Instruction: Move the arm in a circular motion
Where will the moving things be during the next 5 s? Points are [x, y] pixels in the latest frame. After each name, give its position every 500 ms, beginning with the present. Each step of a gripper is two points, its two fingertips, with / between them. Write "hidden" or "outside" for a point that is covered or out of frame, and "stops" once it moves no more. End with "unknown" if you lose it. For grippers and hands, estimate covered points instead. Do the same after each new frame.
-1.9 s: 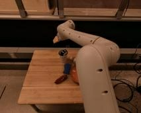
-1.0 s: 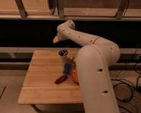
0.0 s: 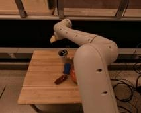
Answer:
robot's right gripper: [51, 42]/[63, 37] [42, 51]/[54, 44] [45, 59]/[59, 54] [60, 53]/[74, 50] [56, 44]/[69, 39] [39, 48]/[51, 40] [37, 57]/[49, 49] [50, 56]/[63, 51] [53, 47]/[66, 41] [38, 47]/[49, 39] [39, 52]/[50, 43]

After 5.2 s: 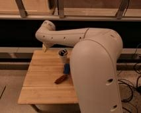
robot's right gripper: [45, 51]/[56, 43] [49, 39]/[61, 31] [34, 38]/[45, 29] [26, 51]/[36, 40] [34, 58]/[46, 50] [50, 57]/[64, 52] [56, 57]/[69, 53] [41, 55]/[55, 48] [25, 61]/[38, 50] [34, 75]/[47, 64] [50, 64]/[63, 55]

